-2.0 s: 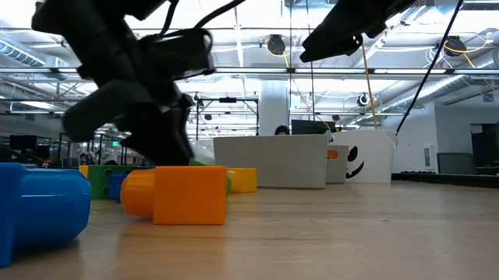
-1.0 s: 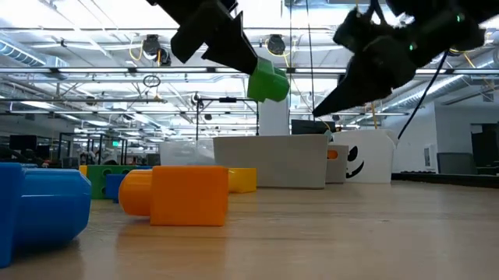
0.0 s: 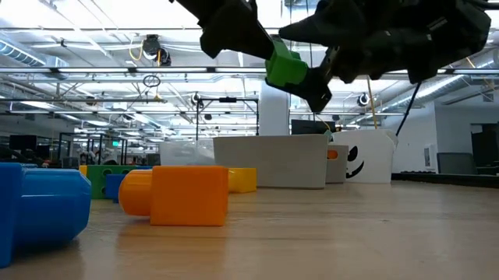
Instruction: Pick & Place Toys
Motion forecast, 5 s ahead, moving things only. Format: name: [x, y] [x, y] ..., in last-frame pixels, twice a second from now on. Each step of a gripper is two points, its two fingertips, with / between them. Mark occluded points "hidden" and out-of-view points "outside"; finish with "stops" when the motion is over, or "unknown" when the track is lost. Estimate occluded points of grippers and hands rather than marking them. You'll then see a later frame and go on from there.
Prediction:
light green toy block: [285, 65] [285, 65] [285, 70] [291, 106] [295, 128] hidden hidden hidden hidden hidden hidden
long yellow toy block: [235, 180] [235, 180] [235, 180] [235, 180] [235, 180] [235, 180] [239, 180] [235, 180] [224, 181] [227, 181] [237, 180]
robot's left gripper: [278, 56]/[278, 56] [279, 55]/[280, 55] [255, 51]/[262, 49] [233, 78]/[241, 68] [231, 82]/[242, 67] [232, 102]/[240, 78] [234, 159]/[251, 154] [238, 172]/[255, 170] [228, 136]/[242, 132] [211, 178]/[235, 173] [220, 183]/[234, 182]
robot's right gripper: [277, 41]/[264, 83] [272, 60]/[268, 73] [271, 74]/[268, 84] [275, 133]/[277, 134] [279, 128]/[283, 129] [287, 68]/[288, 77] stops

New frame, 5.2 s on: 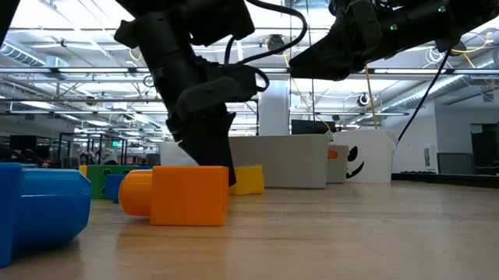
long yellow toy block: [242, 180] [254, 129] [269, 86] [274, 80] [280, 76] [291, 90] [302, 133] hidden hidden hidden hidden
robot's left gripper: [225, 181]/[231, 181] [241, 134]/[245, 133] [255, 96]/[259, 92] [263, 89]/[267, 84] [259, 70]/[264, 61] [219, 69]/[225, 58] [209, 93]/[216, 85] [160, 132]/[167, 129] [129, 158]/[143, 155] [122, 169]/[146, 167] [131, 153]/[152, 151]
robot's right gripper: [288, 69]/[288, 78] [295, 77]/[291, 86] [276, 79]/[271, 91] [274, 81]/[269, 92] [276, 68]/[273, 73] [290, 102]/[292, 102] [290, 131]/[296, 129] [288, 124]/[297, 122] stops

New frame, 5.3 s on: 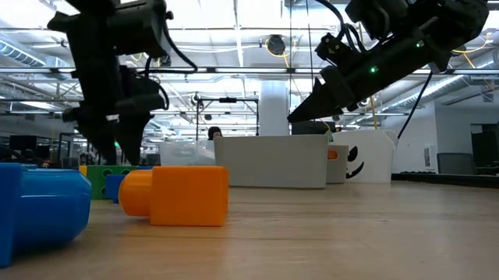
small dark green toy: hidden hidden hidden hidden hidden [250, 62] [271, 35] [278, 36] [272, 35] [269, 35] [278, 50]
robot's left gripper: [111, 164]/[131, 166] [115, 176]/[134, 177] [115, 177]/[141, 174] [119, 186]/[131, 185] [168, 165]/[176, 163] [262, 60]/[266, 48] [279, 43]/[283, 28] [288, 47]/[291, 30] [288, 46]/[291, 30] [273, 42]/[275, 26] [275, 51]/[279, 14]
robot's right gripper: [287, 123]/[296, 123] [286, 122]/[296, 122] [286, 122]/[296, 122] [286, 122]/[296, 122] [280, 109]/[290, 112] [283, 80]/[278, 73] [272, 48]/[275, 36] [270, 42]/[274, 33] [271, 45]/[272, 42] [269, 67]/[271, 63] [269, 61]/[270, 59]

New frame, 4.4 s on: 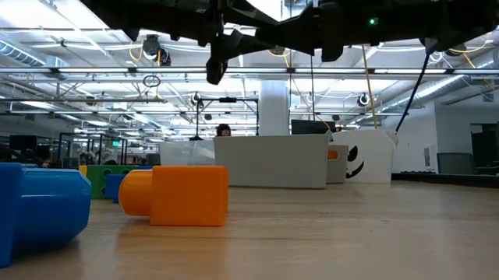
small dark green toy: [267, 33] [278, 39] [281, 94] [277, 110] hidden hidden hidden hidden hidden hidden hidden
robot's left gripper: [272, 44]/[275, 29] [277, 43]/[280, 12] [263, 71]/[273, 34] [239, 60]/[251, 31] [215, 76]/[232, 54] [217, 79]/[230, 50] [123, 154]/[116, 149] [114, 163]/[98, 168] [115, 180]/[95, 186] [128, 160]/[121, 161] [227, 44]/[228, 32]
robot's right gripper: [270, 64]/[271, 61] [269, 60]/[270, 58] [271, 103]/[272, 101] [269, 116]/[272, 118] [260, 133]/[264, 135] [264, 114]/[275, 118] [274, 54]/[278, 67] [273, 56]/[278, 69] [273, 57]/[278, 69] [273, 57]/[278, 69] [277, 63]/[276, 71]

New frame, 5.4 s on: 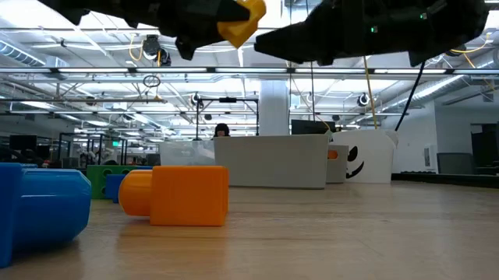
yellow toy block: [242, 20] [246, 13] [248, 10] [248, 10] [248, 23] [253, 86] [255, 130] hidden hidden hidden hidden
small blue toy block: [133, 185] [133, 185] [133, 185] [133, 185] [133, 185] [133, 185] [133, 185] [137, 185] [145, 185] [152, 185] [152, 185]
robot's left gripper: [247, 31]/[248, 17] [253, 15]/outside [253, 17]/outside [253, 19]/[255, 3] [245, 4]/outside outside [229, 8]/outside [220, 39]/[221, 10] [165, 120]/[153, 105] [118, 186]/[103, 185] [119, 180]/[112, 179]
robot's right gripper: [255, 45]/[253, 52] [234, 35]/[245, 14] [235, 26]/[250, 9] [238, 15]/outside [239, 18]/[254, 8] [237, 96]/[250, 88] [246, 137]/[263, 132] [248, 88]/[260, 91] [269, 40]/[276, 52] stops

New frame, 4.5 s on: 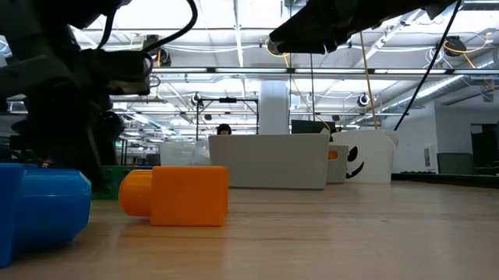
dark green toy block: [113, 182] [115, 178] [211, 66] [217, 66] [217, 69] [239, 87] [266, 108] hidden hidden hidden hidden
robot's left gripper: [118, 186]/[103, 185] [119, 180]/[112, 179] [211, 75]/[209, 68] [223, 70]/[222, 63] [221, 73]/[221, 66] [223, 66]/[223, 47] [222, 64]/[222, 39] [222, 62]/[223, 38] [210, 84]/[204, 62] [182, 166]/[169, 168] [199, 142]/[189, 139]
robot's right gripper: [270, 42]/[276, 54] [270, 43]/[276, 54] [256, 53]/[255, 69] [224, 68]/[223, 87] [223, 69]/[223, 80] [233, 70]/[233, 73] [274, 100]/[275, 100] [279, 124]/[282, 124] [273, 112]/[279, 114] stops

